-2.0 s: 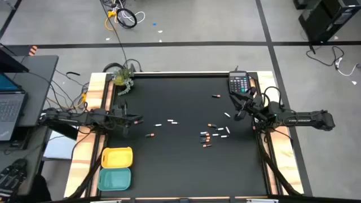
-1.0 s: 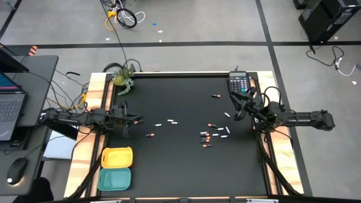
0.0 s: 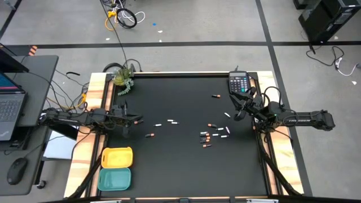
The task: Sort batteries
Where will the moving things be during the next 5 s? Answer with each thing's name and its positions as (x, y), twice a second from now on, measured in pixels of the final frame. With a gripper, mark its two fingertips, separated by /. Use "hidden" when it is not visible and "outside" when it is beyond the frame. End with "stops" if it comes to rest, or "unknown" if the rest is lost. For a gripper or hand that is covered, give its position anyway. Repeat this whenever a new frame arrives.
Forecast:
black and copper battery: (216, 96) (216, 96) (216, 96) (216, 96) (216, 96) (216, 96) (216, 96) (216, 96) hidden hidden (202, 104)
left gripper: (143, 116)/(143, 117) (138, 109)/(138, 110) (137, 106)/(137, 107) (137, 103)/(137, 105) (136, 100)/(136, 102) (134, 97)/(135, 100) (137, 98)/(139, 101) (138, 98)/(140, 101) (139, 99)/(141, 102) (143, 100)/(143, 103) (155, 104)/(155, 110)
right gripper: (230, 94)/(232, 92) (230, 94)/(232, 92) (233, 92)/(235, 90) (236, 91)/(238, 89) (225, 94)/(228, 90) (212, 97)/(214, 92) (214, 99)/(215, 94) (215, 99)/(215, 94) (214, 99)/(214, 96) (210, 101)/(211, 98) (200, 105)/(200, 102)

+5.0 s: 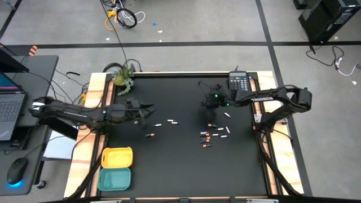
black and copper battery: (202, 104) (186, 111) (186, 109) (190, 111) (192, 115) (192, 116) (175, 128) (157, 140) (146, 147) hidden (127, 155)
left gripper: (155, 104)/(155, 110) (170, 107)/(173, 112) (184, 107)/(186, 112) (188, 111)/(188, 117) (195, 113)/(195, 118) (196, 113)/(195, 117) (177, 126)/(176, 129) (159, 138)/(156, 142) (140, 149)/(137, 152) (133, 151)/(128, 153) (142, 142)/(135, 145)
right gripper: (200, 105)/(200, 102) (183, 111)/(183, 109) (183, 111)/(183, 108) (187, 112)/(187, 109) (189, 116)/(189, 113) (191, 118)/(191, 113) (192, 117)/(192, 113) stops

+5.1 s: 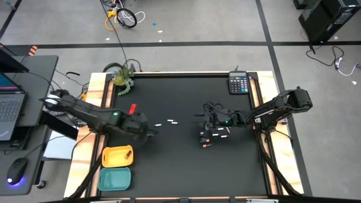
black and copper battery: (149, 135) hidden hidden hidden hidden hidden hidden hidden hidden hidden (122, 157)
left gripper: (144, 140)/(136, 143) (154, 137)/(146, 137) (154, 139)/(145, 138) (154, 137)/(145, 138) (152, 136)/(146, 137) (151, 138)/(147, 139) (145, 144)/(141, 145) (135, 151)/(131, 153) (125, 158)/(121, 160) (132, 148)/(128, 151) (138, 137)/(133, 141)
right gripper: (193, 116)/(193, 114) (192, 121)/(192, 114) (191, 120)/(192, 113) (194, 125)/(190, 116) stops

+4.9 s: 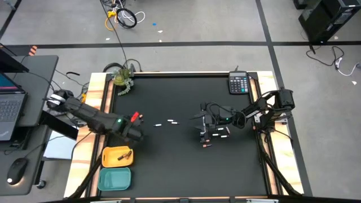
left gripper: (139, 140)/(133, 144) (137, 123)/(134, 129) (136, 115)/(134, 122) (136, 114)/(134, 121) (135, 114)/(134, 121) (135, 115)/(133, 122) (134, 116)/(133, 123) (134, 116)/(132, 123) (133, 116)/(132, 122) stops
right gripper: (192, 126)/(190, 119) (192, 126)/(189, 119) (192, 126)/(189, 119) (190, 128)/(190, 121) (191, 132)/(191, 124) (192, 133)/(191, 125) (192, 135)/(192, 126) (193, 136)/(193, 128) stops

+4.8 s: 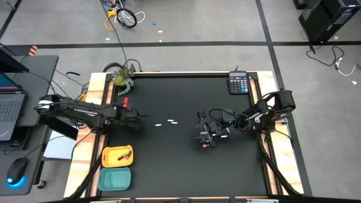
left gripper: (132, 115)/(133, 121) (131, 115)/(133, 120) (130, 116)/(132, 119) (131, 115)/(132, 118) (132, 113)/(133, 116) (128, 135)/(128, 137) (123, 169)/(120, 171) (124, 178)/(119, 180) (138, 159)/(133, 162) (151, 140)/(147, 144) (162, 121)/(160, 127)
right gripper: (193, 138)/(193, 129) (194, 139)/(194, 129) (194, 139)/(194, 129) (194, 138)/(194, 128) (193, 137)/(194, 127) (192, 133)/(192, 125) (191, 132)/(190, 125) (191, 133)/(191, 125) (192, 128)/(190, 121) stops

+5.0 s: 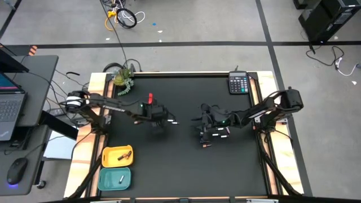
small white battery: (158, 125) hidden hidden hidden (157, 126) (150, 141) hidden hidden hidden hidden hidden
left gripper: (162, 121)/(160, 127) (160, 122)/(158, 128) (159, 122)/(157, 128) (158, 124)/(157, 127) (158, 124)/(157, 128) (151, 139)/(149, 143) (138, 160)/(135, 163) (126, 172)/(123, 174) (118, 177)/(115, 178) (118, 178)/(111, 180) (120, 177)/(113, 180)
right gripper: (194, 127)/(191, 120) (194, 127)/(191, 119) (195, 127)/(191, 119) (195, 127)/(191, 118) (194, 126)/(190, 118) (193, 121)/(190, 113) (191, 113)/(190, 104) (194, 105)/(194, 97) (197, 98)/(198, 90) (193, 92)/(195, 86) (191, 98)/(192, 91)

